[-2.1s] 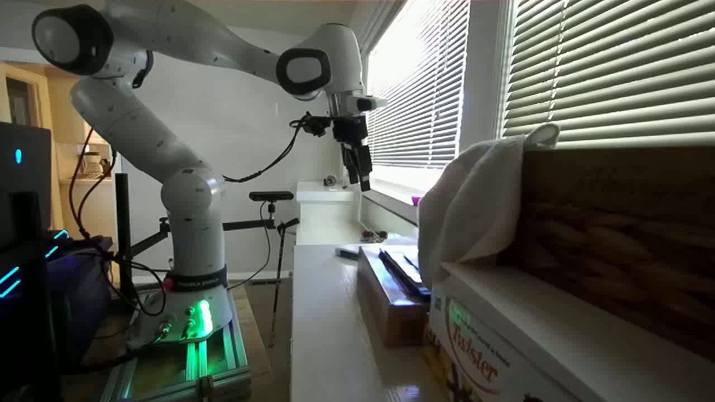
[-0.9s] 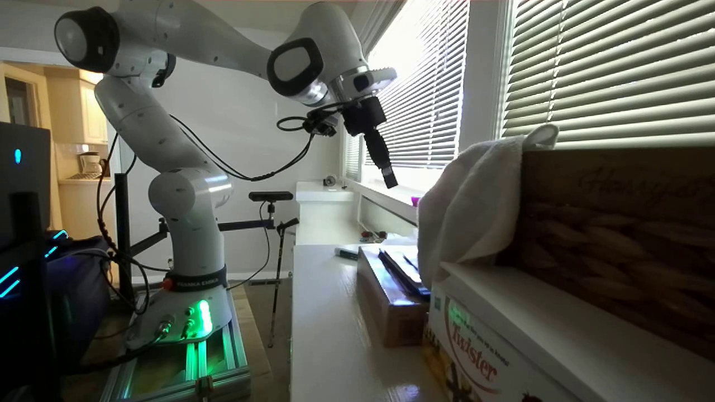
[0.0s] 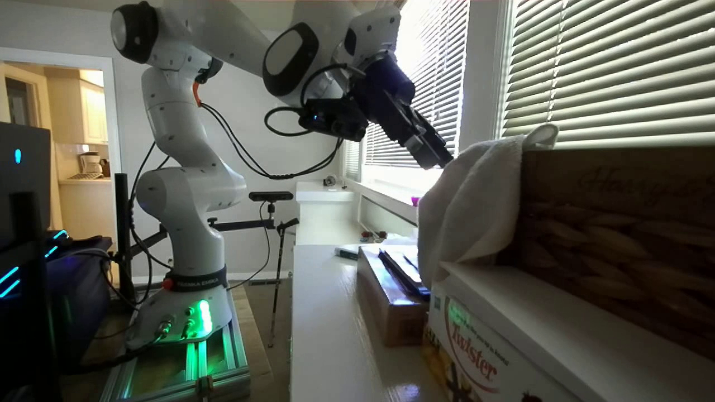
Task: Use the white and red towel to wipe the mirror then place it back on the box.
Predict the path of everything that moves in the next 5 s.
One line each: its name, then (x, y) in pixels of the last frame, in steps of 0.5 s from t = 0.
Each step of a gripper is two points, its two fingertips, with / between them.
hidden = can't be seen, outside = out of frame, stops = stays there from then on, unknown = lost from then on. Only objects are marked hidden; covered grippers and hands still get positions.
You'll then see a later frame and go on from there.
white and red towel: (474, 201) (474, 201) (475, 199) (468, 181) (456, 146) (452, 122) (414, 150) (381, 180) (363, 204) (366, 220) (377, 230)
gripper: (433, 166)/(453, 172) (457, 183)/(466, 186) (470, 150)/(471, 150) (466, 109)/(466, 110) (465, 41)/(465, 42) (453, 51)/(453, 51) (420, 98)/(419, 98) (387, 132)/(387, 132) (366, 158)/(366, 158) (371, 185)/(371, 185) (383, 203)/(383, 202)

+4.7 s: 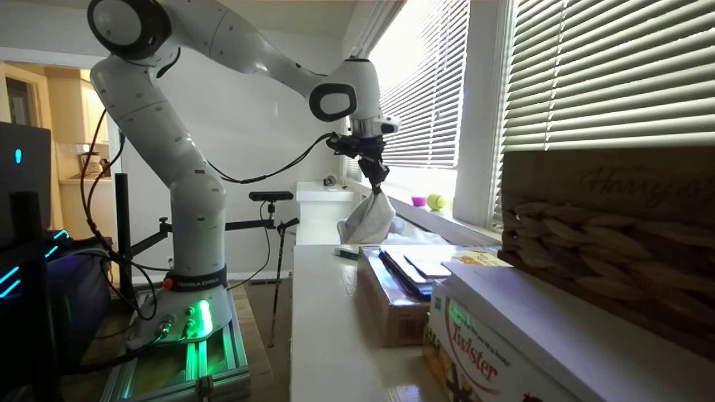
white and red towel: (370, 227) (383, 234) (394, 239) (402, 241) (409, 243) (413, 245) stops
gripper: (377, 193)/(377, 193) (389, 210)/(389, 210) (400, 220)/(400, 220) (409, 223)/(409, 222) (411, 222)/(410, 222) (410, 232)/(410, 232) (410, 232)/(409, 232) (416, 230)/(415, 230) (426, 229)/(425, 229) (428, 231)/(427, 231) (430, 243)/(429, 243)

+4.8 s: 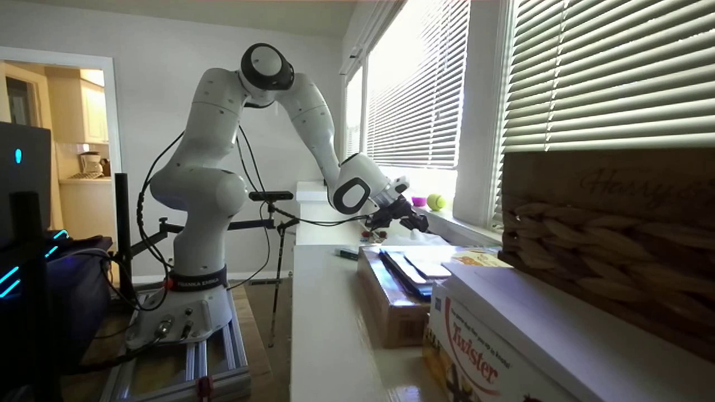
gripper: (429, 237)/(429, 237) (433, 249)/(433, 249) (438, 253)/(437, 253) (433, 250)/(432, 250) (426, 244)/(425, 244) (429, 246)/(429, 246) (445, 244)/(444, 244) (436, 240)/(436, 241) (413, 226)/(413, 226) (409, 234)/(409, 234) (424, 244)/(423, 244)

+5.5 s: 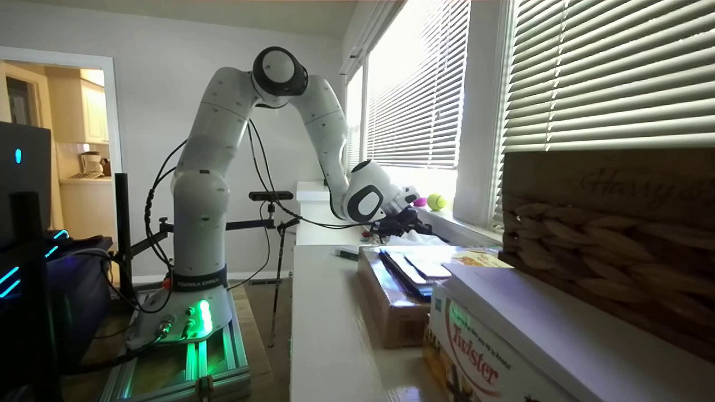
white and red towel: (413, 242) (414, 242) (414, 241) (410, 233) (399, 213) (388, 192) (382, 175) (380, 163) (379, 155) (384, 156) (407, 175)
gripper: (430, 244)/(429, 244) (430, 234)/(429, 234) (422, 226)/(422, 225) (422, 216)/(421, 216) (408, 172)/(408, 172) (391, 138)/(390, 138) (392, 112)/(392, 112) (389, 92)/(389, 92) (385, 74)/(385, 74) (381, 59)/(382, 59) (415, 59)/(416, 59)

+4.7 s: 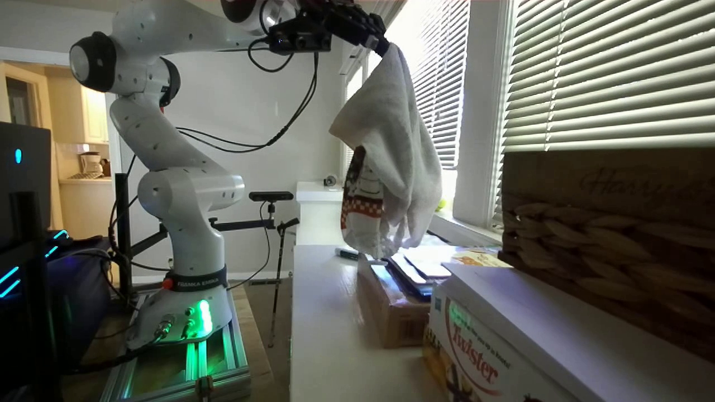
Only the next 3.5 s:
white and red towel: (389, 159) (422, 190) (434, 215) (432, 234) (431, 238) (429, 243) stops
gripper: (391, 54)/(391, 54) (439, 78)/(439, 78) (465, 126)/(465, 126) (471, 173)/(471, 172) (464, 201)/(464, 201) (452, 224)/(452, 223) (464, 189)/(463, 180) (425, 151)/(417, 145)

